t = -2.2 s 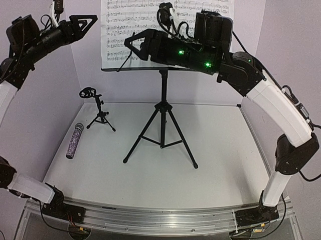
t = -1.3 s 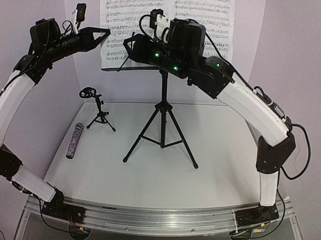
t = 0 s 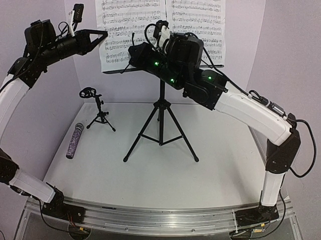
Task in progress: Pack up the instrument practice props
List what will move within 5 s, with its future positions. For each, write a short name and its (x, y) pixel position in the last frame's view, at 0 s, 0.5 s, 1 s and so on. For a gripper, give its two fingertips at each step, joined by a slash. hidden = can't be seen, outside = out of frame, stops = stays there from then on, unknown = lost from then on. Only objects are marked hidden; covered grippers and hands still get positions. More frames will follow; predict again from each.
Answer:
sheet music page: (132, 33) (122, 31) (101, 29) (73, 42) (80, 96) (90, 126) (98, 157) (101, 164) stops
robot's left gripper: (104, 34)/(106, 34) (94, 29)/(96, 29) (77, 26)/(77, 26) (53, 49)/(53, 49) (67, 90)/(67, 90) (78, 124)/(79, 124) (82, 150)/(83, 150) (83, 158)/(83, 158) (81, 157)/(83, 157) (73, 157)/(82, 153) (73, 93)/(81, 90)
robot's right gripper: (131, 49)/(131, 49) (131, 49)/(131, 49) (131, 49)/(131, 49) (131, 49)/(131, 49) (129, 49)/(130, 49) (126, 52)/(131, 54) (125, 51)/(133, 54) (124, 51)/(132, 54) (122, 51)/(131, 55) (120, 51)/(131, 55) (121, 69)/(137, 68)

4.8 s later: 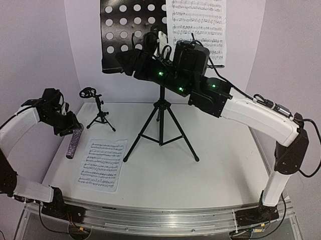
robot's left gripper: (73, 132)/(81, 128) (84, 82)/(91, 82) (128, 125)/(131, 136) (159, 111)/(160, 125) (202, 42)/(215, 44) (192, 54)/(208, 54) (189, 51)/(203, 50) (196, 50)/(202, 50) (198, 49)/(198, 49) (195, 49)/(201, 47) (196, 50)/(203, 48)
robot's right gripper: (117, 55)/(131, 59) (142, 92)/(157, 84) (173, 131)/(187, 116) (225, 61)/(238, 64) (229, 39)/(238, 46) (228, 31)/(233, 38) (223, 35)/(225, 41) (218, 40)/(219, 42) stops

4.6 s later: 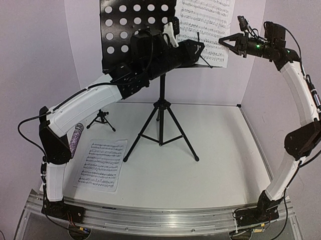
sheet music page: (202, 31) (201, 31) (200, 31) (200, 31) (204, 29) (221, 29) (249, 32) (242, 56) (245, 82) (231, 128) (223, 129)
black tripod music stand: (162, 73) (162, 72) (161, 72) (159, 71) (157, 70) stops
robot's left gripper: (196, 49)/(202, 47) (196, 51)/(203, 48) (189, 53)/(198, 50) (196, 55)/(197, 55) (192, 56)/(193, 56) (191, 55)/(191, 55) (191, 55)/(191, 55) (185, 56)/(198, 57) (173, 72)/(185, 82) (142, 109)/(152, 117) (180, 141)/(179, 141)
robot's right gripper: (219, 41)/(219, 42) (219, 41)/(219, 42) (218, 41)/(218, 42) (216, 42)/(216, 43) (216, 42)/(216, 42) (226, 41)/(226, 41) (265, 43)/(265, 43) (261, 65)/(261, 65) (265, 89)/(265, 89) (244, 130)/(244, 130) (244, 129)/(244, 129)

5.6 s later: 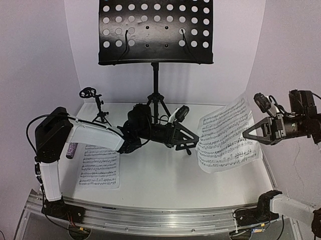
sheet music page: (229, 136) (227, 134) (227, 126) (226, 128) (209, 134) (154, 140) (110, 116) (92, 102) (101, 103) (105, 132) (101, 156)
robot's left gripper: (197, 144)/(197, 138) (195, 146)/(197, 137) (191, 144)/(193, 133) (203, 144)/(203, 139) (188, 146)/(188, 146) (134, 143)/(134, 143) (91, 126)/(91, 126) (78, 101)/(79, 101) (89, 102)/(89, 102) (92, 133)/(92, 133) (87, 160)/(87, 160)
robot's right gripper: (244, 134)/(244, 134) (245, 136)/(245, 136) (246, 129)/(246, 129) (246, 130)/(246, 130) (241, 137)/(241, 138) (237, 136)/(242, 143) (233, 127)/(239, 135) (232, 117)/(237, 125) stops

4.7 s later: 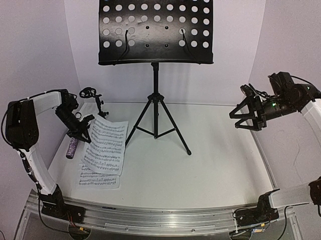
sheet music page: (105, 146) (98, 162) (96, 158) (97, 160) stops
black tripod music stand: (156, 69) (156, 69) (156, 69) (156, 69) (156, 69) (156, 69) (157, 69) (162, 69) (170, 70) (175, 71) (176, 71)
robot's left gripper: (90, 142)/(90, 142) (80, 158)/(80, 158) (79, 153)/(79, 153) (74, 155)/(82, 151) (72, 133)/(79, 134) (119, 109)/(124, 119) (137, 113)/(143, 120) (149, 117)/(150, 118) (166, 123)/(167, 123) (168, 122)/(169, 123) (168, 122)/(170, 123)
robot's right gripper: (230, 115)/(236, 125) (230, 115)/(236, 125) (231, 116)/(237, 125) (232, 116)/(238, 126) (227, 111)/(235, 120) (199, 114)/(208, 115) (175, 119)/(187, 120) (170, 116)/(181, 115) (180, 112)/(193, 112) (188, 95)/(195, 104) (179, 94)/(183, 105)

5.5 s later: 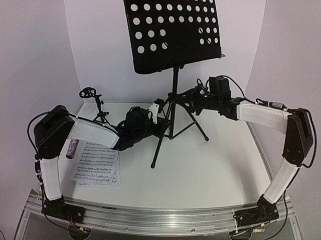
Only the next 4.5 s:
robot's right gripper: (177, 97)/(179, 103) (177, 99)/(179, 102) (178, 101)/(181, 100) (176, 103)/(178, 99) (174, 114)/(179, 96) (176, 107)/(191, 106) (178, 93)/(182, 104) (177, 97)/(178, 103) (176, 98)/(178, 102) (175, 103)/(179, 100)

